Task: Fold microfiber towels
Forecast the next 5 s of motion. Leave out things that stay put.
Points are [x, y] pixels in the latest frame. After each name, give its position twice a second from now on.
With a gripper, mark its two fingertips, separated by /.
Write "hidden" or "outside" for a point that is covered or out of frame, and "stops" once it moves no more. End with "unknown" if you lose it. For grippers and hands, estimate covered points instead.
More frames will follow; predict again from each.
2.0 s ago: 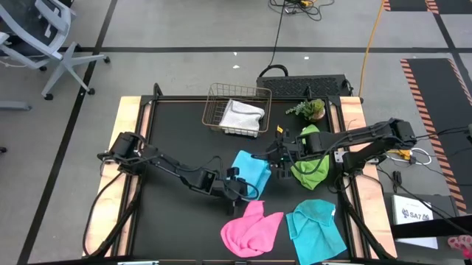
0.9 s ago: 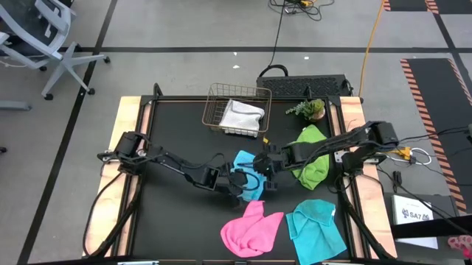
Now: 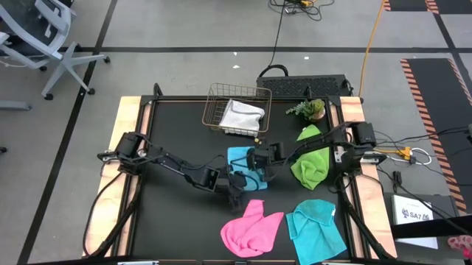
light blue towel: [247, 169] [247, 169] [247, 169] [247, 169] [247, 168] [248, 168] [249, 167] [249, 166] [249, 163] [243, 138] [236, 115]
left gripper: [236, 201]/[239, 195] [229, 193]/[232, 186] [227, 184]/[231, 176] [232, 178]/[236, 168] [233, 177]/[237, 167] [234, 175]/[237, 167] [236, 172]/[238, 168] [237, 168]/[239, 165] [239, 161]/[239, 158] [231, 136]/[231, 133] [226, 111]/[226, 109]
right gripper: [258, 170]/[257, 165] [260, 171]/[259, 165] [263, 173]/[261, 165] [264, 174]/[263, 165] [264, 172]/[263, 164] [264, 171]/[264, 163] [265, 170]/[265, 162] [266, 167]/[266, 160] [266, 163]/[267, 155] [268, 157]/[268, 152] [268, 155]/[268, 151]

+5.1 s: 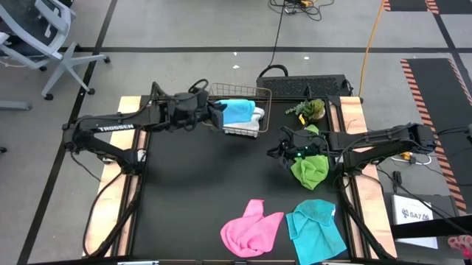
light blue towel: [235, 111] [243, 114] [244, 116] [243, 118] [243, 118] [241, 116] [239, 115] [237, 115] stops
left gripper: [226, 107]/[226, 105] [236, 109]/[236, 106] [237, 113]/[238, 110] [237, 119]/[239, 113] [236, 121]/[239, 111] [228, 119]/[233, 106] [225, 118]/[230, 104] [224, 116]/[229, 102] [223, 117]/[229, 105] [224, 123]/[231, 113] [223, 121]/[229, 111]

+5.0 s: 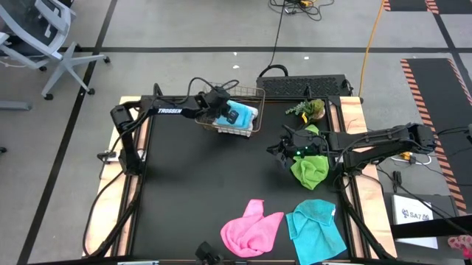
left gripper: [223, 121]/[229, 111] [220, 118]/[225, 109] [207, 124]/[211, 114] [204, 139]/[208, 131] [216, 159]/[221, 151] [227, 180]/[234, 171] [236, 197]/[246, 187] [237, 204]/[249, 194] [232, 206]/[244, 198] [226, 192]/[237, 184] [219, 178]/[229, 171]
right gripper: [268, 152]/[268, 148] [264, 152]/[264, 148] [251, 149]/[251, 146] [250, 141]/[250, 137] [258, 146]/[258, 143] [267, 152]/[267, 148] [274, 156]/[274, 153] [276, 157]/[276, 154] [274, 164]/[273, 159] [268, 183]/[265, 176] [263, 203]/[258, 193]

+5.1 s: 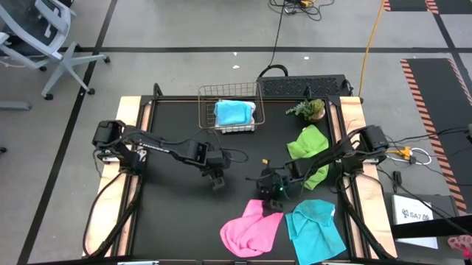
pink towel: [251, 231] [251, 231] [254, 208] [257, 193] [259, 191] [259, 191] [259, 190] [257, 182] [250, 166] [240, 154] [235, 149]
left gripper: [218, 175]/[228, 169] [216, 173]/[227, 167] [218, 173]/[229, 166] [221, 173]/[231, 165] [224, 177]/[234, 168] [227, 178]/[235, 171] [233, 173]/[236, 169] [234, 163]/[236, 161] [229, 149]/[231, 146] [215, 142]/[216, 140] [205, 135]/[206, 133]
right gripper: [262, 207]/[256, 197] [260, 205]/[258, 201] [262, 179]/[261, 176] [267, 164]/[266, 161] [270, 161]/[269, 159] [271, 161]/[270, 158] [271, 161]/[271, 158] [269, 158]/[268, 156] [262, 152]/[261, 149] [264, 138]/[263, 136] [268, 129]/[267, 126]

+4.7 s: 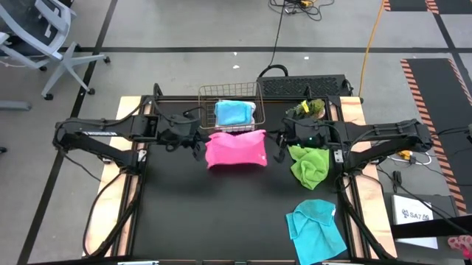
pink towel: [236, 149] [235, 142] [235, 135] [235, 144] [237, 160] [239, 170] [241, 180] [243, 188] stops
left gripper: [209, 139]/[210, 137] [205, 130]/[206, 127] [204, 123]/[205, 121] [205, 139]/[206, 137] [205, 166]/[206, 163] [208, 182]/[210, 179] [211, 197]/[214, 194] [213, 210]/[217, 206] [212, 208]/[219, 202] [212, 210]/[221, 203] [215, 217]/[222, 212]
right gripper: [265, 133]/[264, 130] [270, 124]/[269, 121] [272, 125]/[271, 122] [271, 145]/[270, 142] [268, 174]/[268, 171] [269, 184]/[268, 180] [271, 194]/[268, 189] [271, 200]/[268, 194] [268, 191]/[266, 185] [267, 186]/[265, 179] [267, 186]/[264, 179]

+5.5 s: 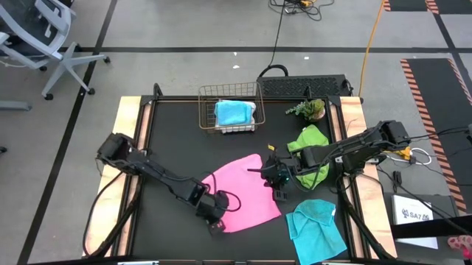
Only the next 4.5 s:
left gripper: [218, 225]/[223, 220] [214, 222]/[220, 217] [214, 200]/[219, 194] [213, 199]/[218, 194] [213, 195]/[218, 190] [211, 190]/[216, 185] [213, 181]/[219, 177] stops
right gripper: [266, 186]/[264, 179] [263, 184]/[261, 177] [255, 179]/[254, 172] [257, 183]/[255, 177] [260, 186]/[259, 180] [261, 169]/[260, 163] [261, 168]/[260, 163] [264, 166]/[263, 161] [268, 163]/[266, 158] [271, 160]/[269, 156]

